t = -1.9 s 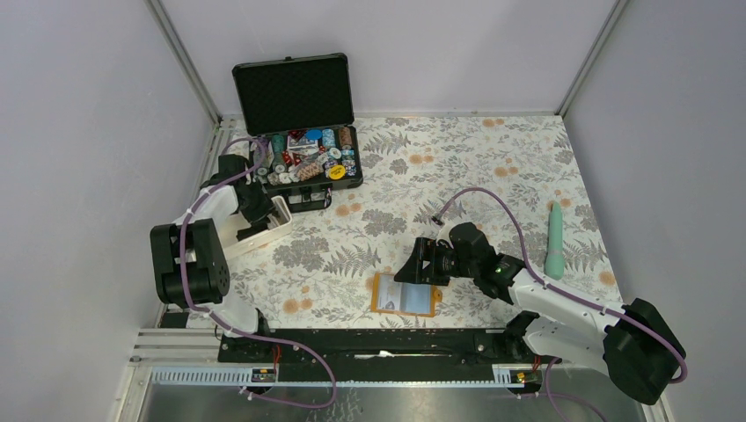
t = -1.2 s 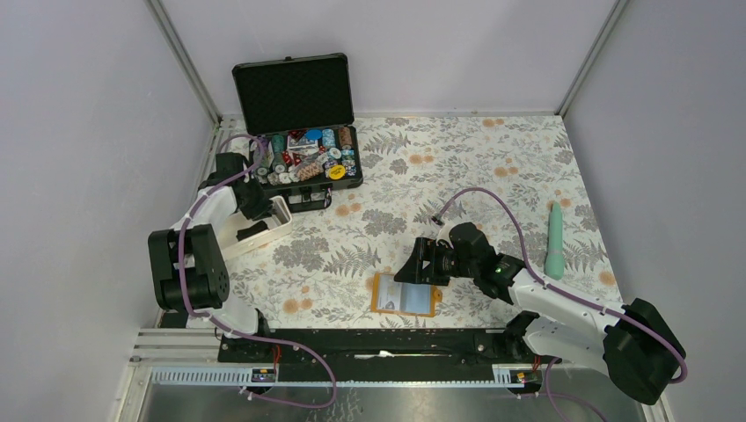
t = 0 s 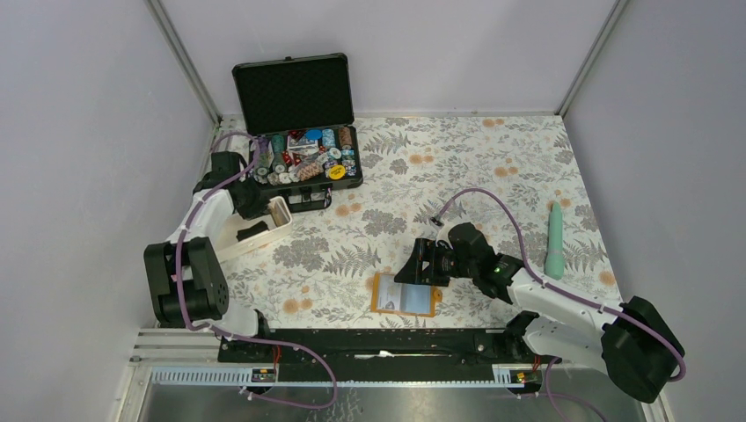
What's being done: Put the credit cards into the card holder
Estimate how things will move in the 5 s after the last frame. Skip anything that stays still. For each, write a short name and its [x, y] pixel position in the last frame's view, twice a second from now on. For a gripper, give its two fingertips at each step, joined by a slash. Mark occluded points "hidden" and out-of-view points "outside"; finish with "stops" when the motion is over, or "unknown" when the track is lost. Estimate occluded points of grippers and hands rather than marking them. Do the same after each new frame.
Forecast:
gold credit card with black stripe: [276, 215] [276, 215] [276, 215] [276, 215] [274, 214] [268, 206] [289, 195] [339, 208] [378, 231] [385, 234] [389, 242]
robot's left gripper: [268, 211]/[269, 210] [268, 214]/[271, 212] [270, 214]/[271, 213] [268, 215]/[270, 214] [269, 214]/[270, 213] [263, 204]/[264, 203] [266, 187]/[267, 186] [337, 209]/[338, 209] [365, 226]/[365, 226] [370, 231]/[371, 231] [367, 243]/[372, 246]
robot's right gripper: [395, 278]/[413, 280] [395, 278]/[413, 280] [395, 279]/[413, 280] [395, 279]/[412, 281] [395, 279]/[412, 280] [395, 280]/[413, 281] [388, 256]/[404, 252] [377, 244]/[386, 239] [378, 241]/[384, 237] [383, 240]/[383, 240] [389, 247]/[389, 247]

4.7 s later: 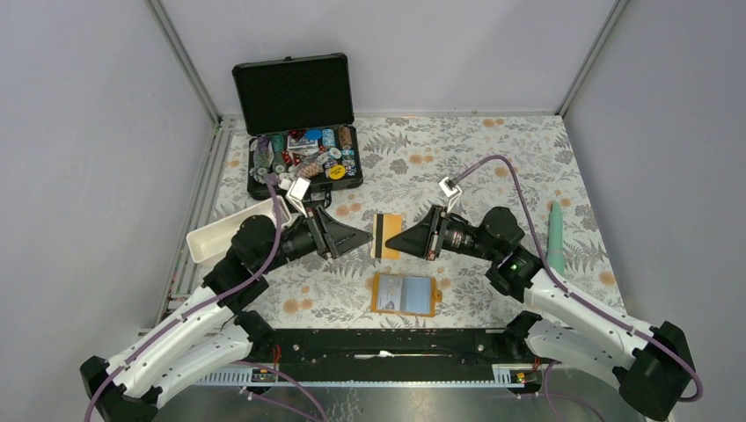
gold credit card with black stripe: [387, 235] [390, 248] [392, 254] [393, 254] [395, 252] [397, 246] [396, 246] [395, 247] [394, 251] [390, 251] [388, 252]
robot's left gripper: [366, 233]/[372, 234] [373, 257]/[376, 261] [378, 267]/[380, 271] [383, 270]/[384, 274] [383, 268]/[385, 273] [377, 262]/[380, 269] [380, 259]/[387, 263] [388, 258]/[391, 260] [389, 264]/[389, 264] [384, 264]/[384, 264] [383, 264]/[383, 264]
robot's right gripper: [386, 242]/[386, 242] [391, 253]/[391, 253] [392, 261]/[392, 261] [393, 260]/[393, 260] [395, 258]/[395, 258] [396, 250]/[396, 250] [395, 250]/[395, 250] [394, 251]/[394, 251] [396, 261]/[396, 259] [402, 270]/[402, 268] [401, 270]/[401, 270]

